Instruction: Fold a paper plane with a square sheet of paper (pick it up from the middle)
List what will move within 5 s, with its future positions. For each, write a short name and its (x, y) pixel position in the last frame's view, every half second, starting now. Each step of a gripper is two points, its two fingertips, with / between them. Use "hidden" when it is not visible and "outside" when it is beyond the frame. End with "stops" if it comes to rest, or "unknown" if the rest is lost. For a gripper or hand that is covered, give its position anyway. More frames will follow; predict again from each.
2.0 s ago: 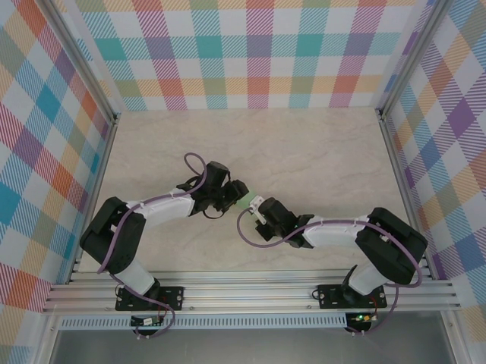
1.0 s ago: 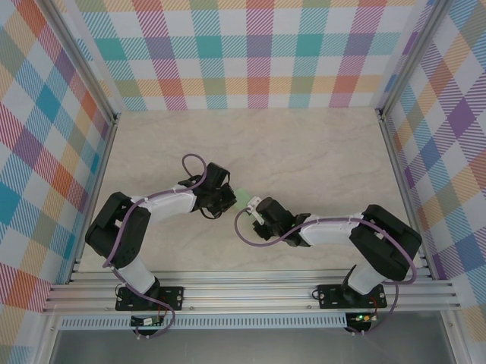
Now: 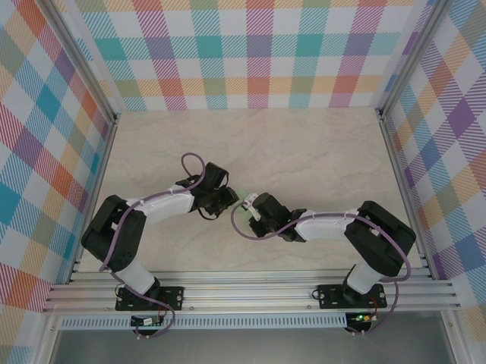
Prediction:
robot's left gripper: (226, 206)/(234, 200) (212, 208)/(225, 199) (217, 210)/(228, 202) (225, 212)/(235, 205) (237, 208)/(244, 203) (243, 209)/(251, 204) (251, 207)/(259, 202) stops
robot's right gripper: (253, 218)/(253, 218) (253, 219)/(253, 219) (253, 221)/(253, 221) (251, 217)/(251, 217) (254, 220)/(254, 220) (256, 219)/(256, 219) (256, 219)/(256, 219) (257, 219)/(257, 219) (260, 222)/(261, 223) (260, 222)/(265, 225) (261, 227)/(265, 228)

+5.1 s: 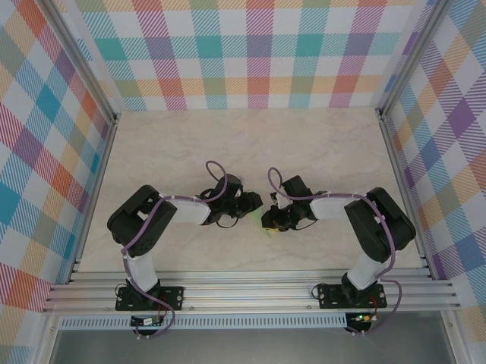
robot's right gripper: (261, 227)/(265, 228) (263, 227)/(265, 228) (262, 225)/(265, 226) (263, 229)/(264, 229) (264, 231)/(265, 231) (264, 232)/(266, 233) (267, 234)/(267, 234) (267, 234)/(267, 234) (266, 235)/(268, 235) (267, 236)/(269, 236) (268, 238)/(270, 238)

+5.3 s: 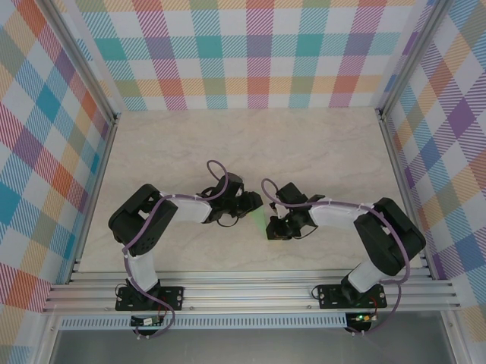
robot's left gripper: (254, 208)/(262, 204) (254, 208)/(262, 204) (254, 208)/(262, 204) (254, 208)/(261, 204) (254, 208)/(261, 204) (254, 208)/(261, 204) (255, 208)/(262, 204) (253, 208)/(262, 204) (257, 205)/(266, 201) (253, 206)/(262, 202) (246, 200)/(254, 195)
robot's right gripper: (269, 238)/(271, 238) (268, 227)/(269, 227) (258, 227)/(258, 227) (261, 234)/(261, 234) (267, 241)/(268, 241) (259, 223)/(260, 223) (262, 229)/(262, 229) stops

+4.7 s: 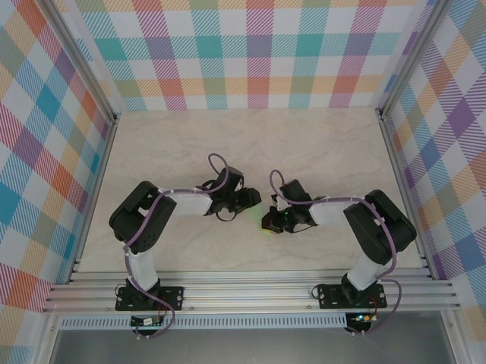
robot's left gripper: (250, 204)/(258, 200) (244, 198)/(253, 193) (234, 188)/(242, 184) (239, 176)/(246, 173) (251, 207)/(258, 204) (251, 207)/(258, 204) (251, 206)/(257, 204) (251, 206)/(257, 203) (241, 193)/(258, 187) (235, 203)/(255, 199) (233, 214)/(244, 211)
robot's right gripper: (262, 229)/(262, 229) (261, 229)/(262, 229) (261, 229)/(261, 229) (261, 228)/(261, 228) (261, 228)/(261, 228) (256, 230)/(256, 230) (262, 237)/(262, 237) (272, 241)/(274, 242) (284, 225)/(293, 227) (279, 221)/(288, 224) (271, 221)/(280, 224)

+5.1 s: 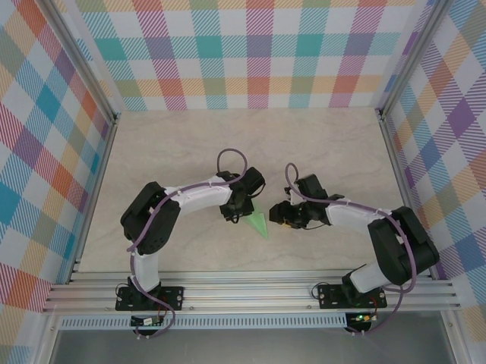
green paper plane: (251, 211) (251, 211) (251, 211) (251, 210) (255, 198) (263, 188) stops
robot's left gripper: (233, 215)/(242, 212) (233, 213)/(241, 210) (232, 213)/(240, 211) (227, 212)/(235, 209) (206, 209)/(214, 204) (201, 212)/(209, 207) (199, 213)/(208, 208) (199, 213)/(208, 208) (199, 214)/(208, 208) (192, 211)/(205, 204) (141, 199)/(168, 187)
robot's right gripper: (269, 219)/(278, 222) (257, 214)/(267, 217) (253, 218)/(260, 220) (252, 221)/(256, 221) (259, 206)/(259, 206) (264, 196)/(264, 196) (264, 199)/(266, 199) (261, 198)/(268, 198) (260, 198)/(269, 198) (264, 175)/(283, 176) (331, 182)/(357, 186)

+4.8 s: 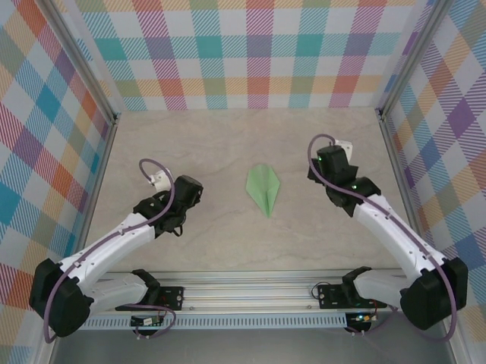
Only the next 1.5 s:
robot's left gripper: (161, 200)/(187, 188) (139, 187)/(166, 178) (147, 183)/(173, 179) (148, 182)/(173, 178)
robot's right gripper: (316, 164)/(341, 168) (325, 185)/(349, 187) (322, 178)/(345, 178) (319, 176)/(344, 176)

